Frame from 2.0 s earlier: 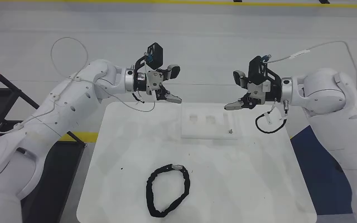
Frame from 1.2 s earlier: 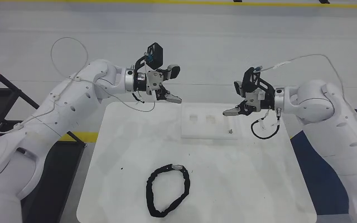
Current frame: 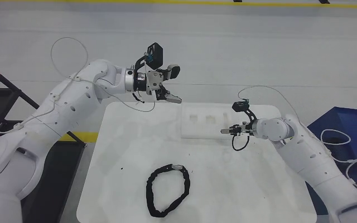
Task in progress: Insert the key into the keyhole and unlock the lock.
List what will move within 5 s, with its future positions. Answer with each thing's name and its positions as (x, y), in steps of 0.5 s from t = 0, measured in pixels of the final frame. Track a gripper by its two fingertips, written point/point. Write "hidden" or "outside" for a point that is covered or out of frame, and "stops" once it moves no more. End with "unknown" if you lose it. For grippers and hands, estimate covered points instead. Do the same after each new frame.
small silver key: hidden hidden hidden hidden hidden hidden hidden (226, 122) (221, 113) (224, 109) (224, 109)
robot's left gripper: (180, 70)/(181, 103) (180, 70)/(181, 103) (180, 70)/(181, 103) (180, 70)/(181, 103) (180, 70)/(181, 103) (180, 70)/(181, 103) (180, 70)/(181, 103) (180, 70)/(181, 103) (180, 70)/(181, 103) (180, 70)/(181, 103) (177, 80)/(179, 112)
robot's right gripper: (220, 132)/(242, 127) (216, 131)/(238, 129) (216, 131)/(240, 129) (215, 134)/(239, 133) (224, 131)/(234, 131) (224, 132)/(232, 132) (229, 131)/(229, 131) (227, 122)/(227, 122) (220, 112)/(221, 111) (225, 108)/(226, 108) (225, 108)/(226, 108)

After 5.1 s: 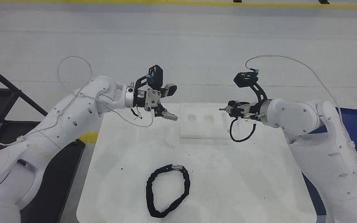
small silver key: (224, 109) (224, 109) (224, 109) (224, 109) (224, 109) (224, 109) (224, 109) (224, 109) (224, 109) (218, 123) (221, 133)
black chain lock: (168, 190) (168, 190) (168, 190) (168, 190) (168, 190) (168, 190) (168, 190) (168, 190) (169, 187) (180, 167) (189, 162)
robot's left gripper: (176, 88)/(177, 120) (175, 128)/(172, 162) (170, 139)/(167, 172) (172, 138)/(169, 171) (176, 151)/(172, 186) (176, 152)/(171, 185) (177, 155)/(173, 181) (178, 161)/(176, 176) (182, 160)/(181, 161) (191, 144)/(191, 145) (201, 144)/(200, 145)
robot's right gripper: (225, 108)/(226, 108) (225, 108)/(226, 108) (225, 108)/(226, 108) (225, 108)/(226, 108) (225, 108)/(226, 108) (225, 108)/(226, 108) (225, 108)/(226, 108) (225, 108)/(226, 108) (225, 108)/(226, 108) (219, 123)/(220, 122) (223, 134)/(224, 134)

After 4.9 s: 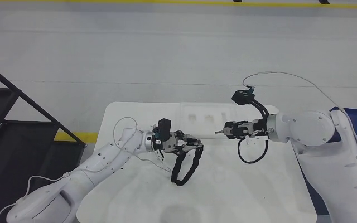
small silver key: (221, 132) (222, 138) (222, 140) (221, 142) (221, 139) (221, 138) (221, 138) (220, 137) (219, 136) stops
black chain lock: (187, 163) (194, 158) (198, 156) (200, 156) (200, 155) (201, 155) (201, 155) (201, 153) (201, 153) stops
robot's left gripper: (199, 143)/(199, 144) (205, 139)/(205, 141) (207, 140)/(207, 142) (212, 139)/(212, 140) (213, 138)/(213, 139) (213, 139)/(213, 140) (215, 138)/(215, 139) (213, 135)/(213, 137) stops
robot's right gripper: (222, 131)/(223, 131) (223, 139)/(224, 139) (222, 139)/(222, 138) (221, 141)/(222, 140) (221, 138)/(221, 138) (221, 137)/(221, 137) (222, 137)/(222, 137) (219, 136)/(219, 136) (217, 137)/(217, 137) (214, 135)/(214, 135) (211, 134)/(214, 133)

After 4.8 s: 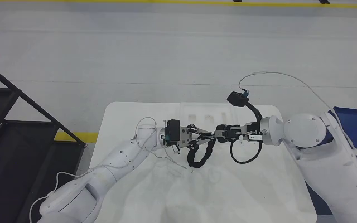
robot's right gripper: (213, 134)/(214, 134) (210, 131)/(217, 130) (219, 131)/(232, 119) (225, 148)/(238, 120) (222, 156)/(232, 122) (216, 159)/(225, 124) (215, 159)/(223, 124) (214, 162)/(222, 127) (217, 158)/(227, 124) (213, 163)/(220, 124) (212, 163)/(217, 125)

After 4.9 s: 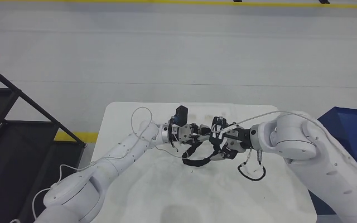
small silver key: hidden (218, 134) (215, 135) (214, 137) (215, 137) (213, 138) (213, 139) (205, 147) (196, 156) (196, 153) (196, 152)
black chain lock: (201, 148) (201, 149) (200, 149) (199, 150) (200, 150) (199, 150) (201, 152) (199, 156) (195, 160) stops
robot's left gripper: (213, 133)/(213, 134) (211, 134)/(211, 136) (206, 135)/(206, 136) (207, 139)/(207, 140) (209, 140)/(209, 141) (207, 137)/(207, 138) (209, 140)/(208, 141) (200, 150)/(200, 151) (185, 156)/(185, 157) (189, 128)/(187, 155) (182, 93)/(180, 126)
robot's right gripper: (211, 162)/(218, 124) (219, 156)/(222, 117) (217, 157)/(219, 117) (219, 148)/(216, 118) (214, 135)/(214, 134) (210, 141)/(210, 140) (210, 136)/(210, 135) (214, 152)/(222, 124) (216, 158)/(225, 123) (215, 158)/(220, 123) (218, 130)/(222, 98)

